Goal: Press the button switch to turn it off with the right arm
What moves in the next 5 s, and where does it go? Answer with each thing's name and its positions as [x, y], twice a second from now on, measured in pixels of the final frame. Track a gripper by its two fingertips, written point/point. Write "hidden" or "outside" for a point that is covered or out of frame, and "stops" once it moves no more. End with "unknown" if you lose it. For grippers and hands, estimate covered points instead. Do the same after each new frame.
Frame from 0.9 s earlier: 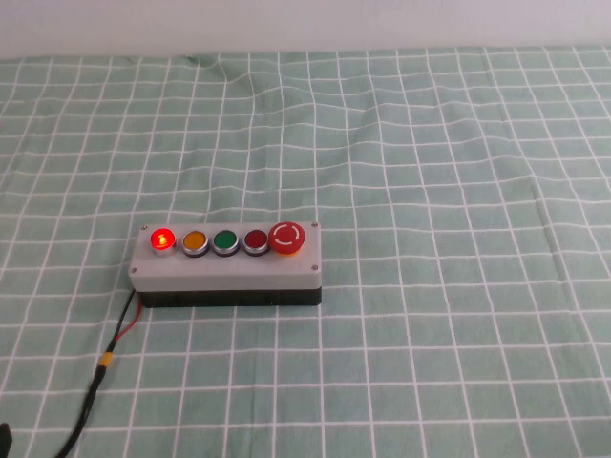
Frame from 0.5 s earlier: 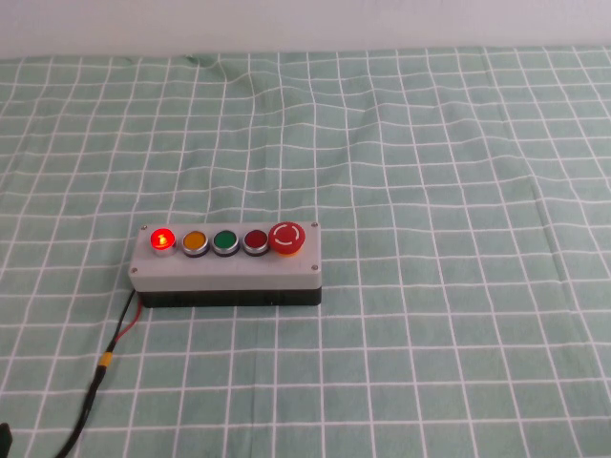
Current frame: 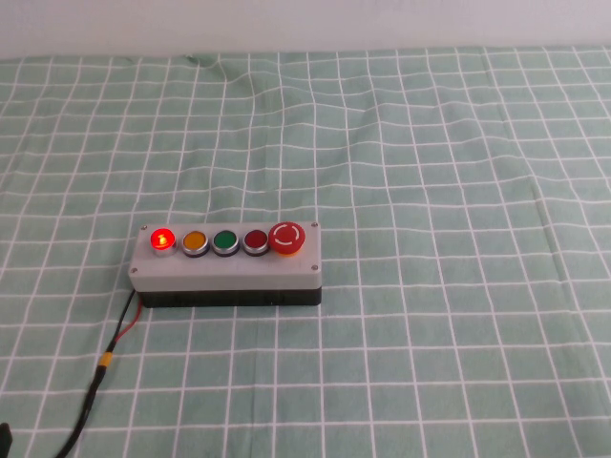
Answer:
right gripper: outside outside outside outside outside outside outside outside [135, 212]/[125, 200] [140, 227]/[129, 215] [144, 241]/[133, 230]

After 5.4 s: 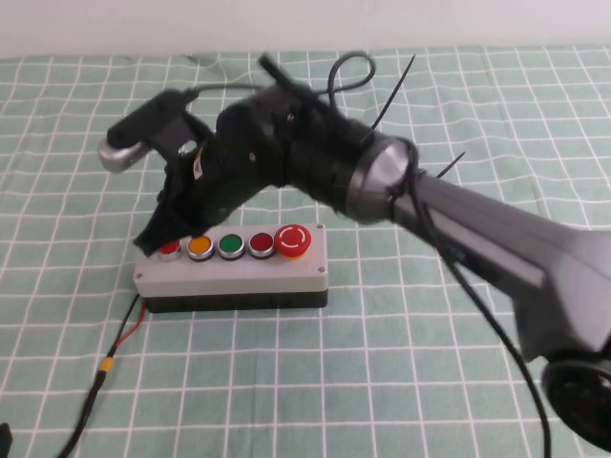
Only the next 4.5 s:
right gripper: [147, 253]/[136, 242] [219, 109]/[209, 95] [379, 106]/[369, 86] [553, 230]/[544, 205] outside outside outside outside outside outside

